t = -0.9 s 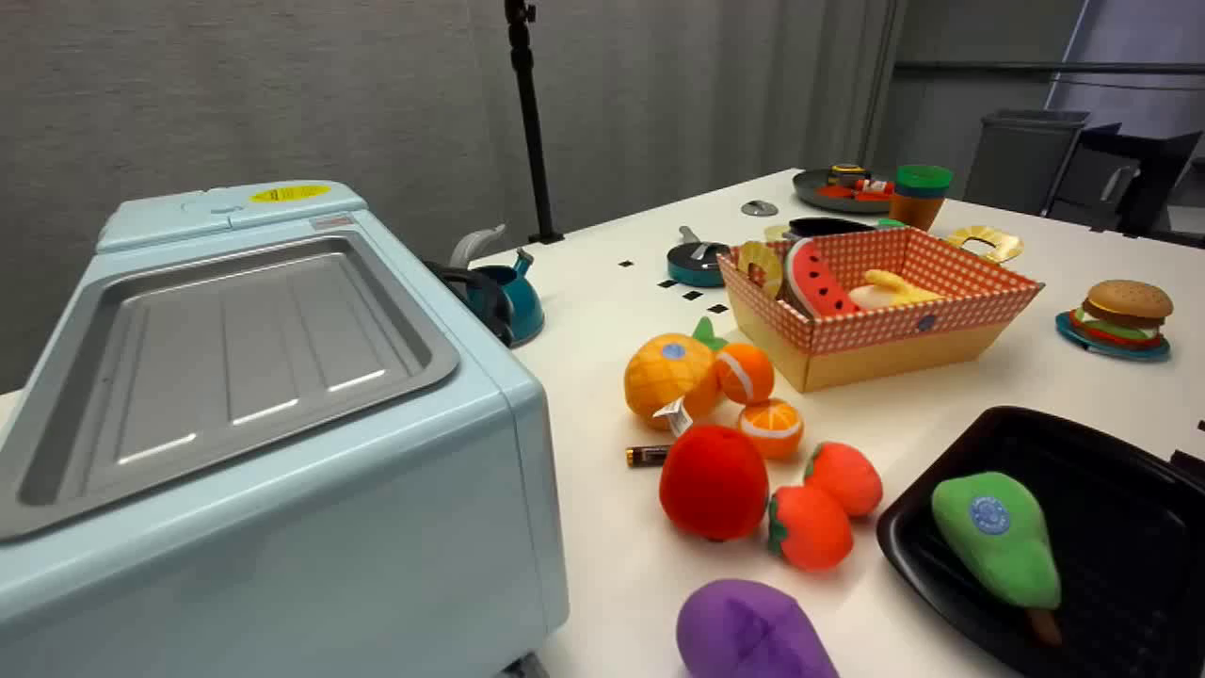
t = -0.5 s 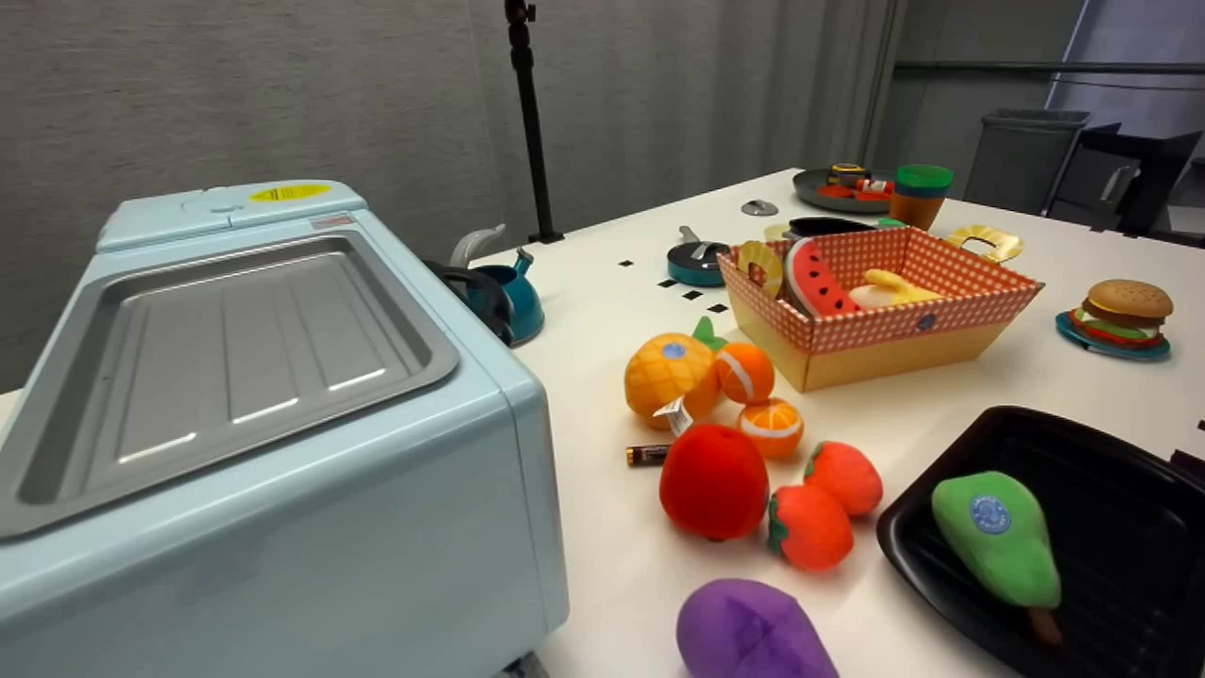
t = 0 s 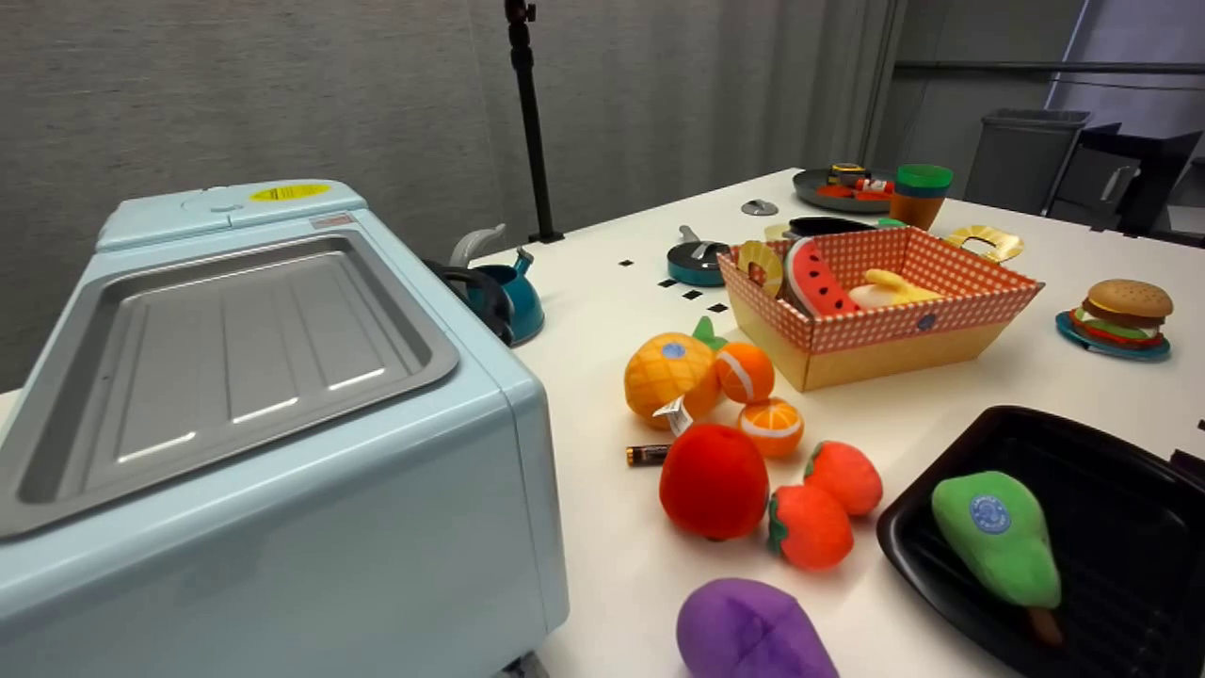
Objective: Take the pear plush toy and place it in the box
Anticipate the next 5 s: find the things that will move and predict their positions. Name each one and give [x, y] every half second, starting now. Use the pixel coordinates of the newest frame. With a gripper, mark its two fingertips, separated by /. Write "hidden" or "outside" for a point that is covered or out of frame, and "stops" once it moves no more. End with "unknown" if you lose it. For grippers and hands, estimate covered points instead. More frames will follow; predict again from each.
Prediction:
gripper: outside outside outside outside outside outside outside [1197, 245]/outside [1149, 348]/outside [1051, 414]/[1106, 509] [1006, 449]/[1020, 542]

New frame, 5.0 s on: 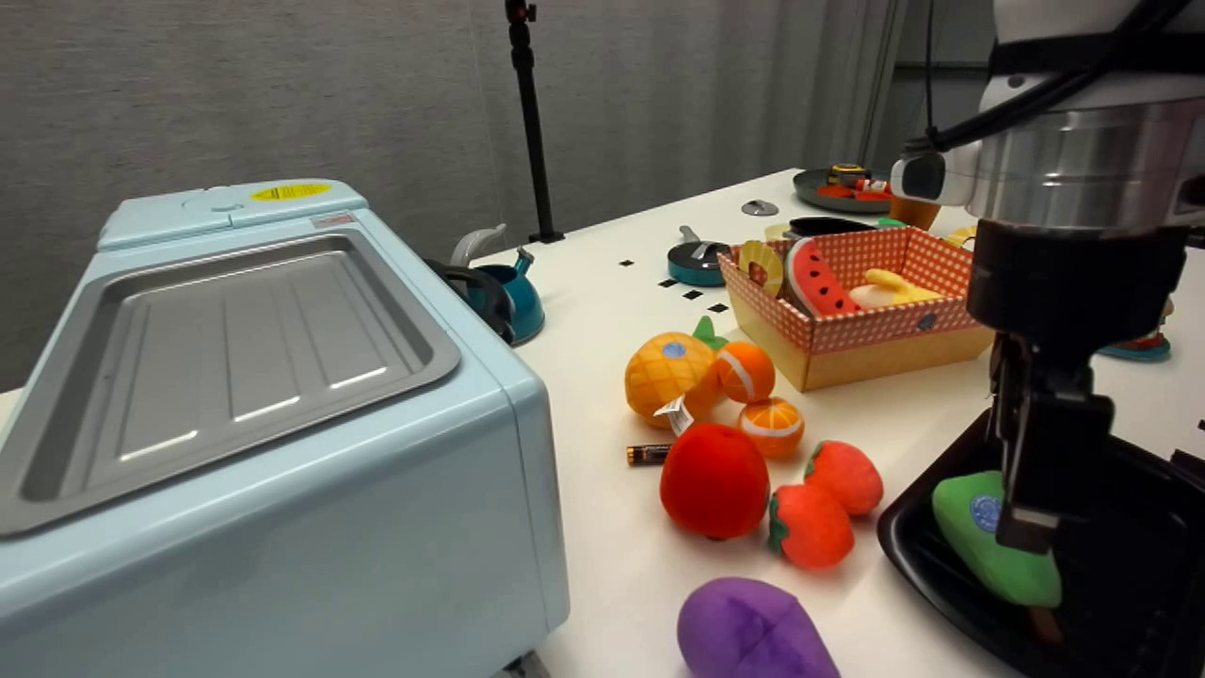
green pear plush toy: [998, 541] [998, 541] [999, 541] [990, 515] [931, 323] [872, 169] [841, 167] [821, 260] [821, 316] [828, 326] [828, 326]
gripper: [1006, 449]/[1020, 542] [1014, 458]/[1018, 549] [1019, 493]/[1020, 569] [1008, 506]/[1007, 534] [971, 352]/[967, 362] [878, 152]/[869, 158] [857, 129]/[846, 135] [869, 127]/[824, 151] [881, 116]/[813, 152] [860, 149]/[794, 175] [876, 185]/[822, 202]

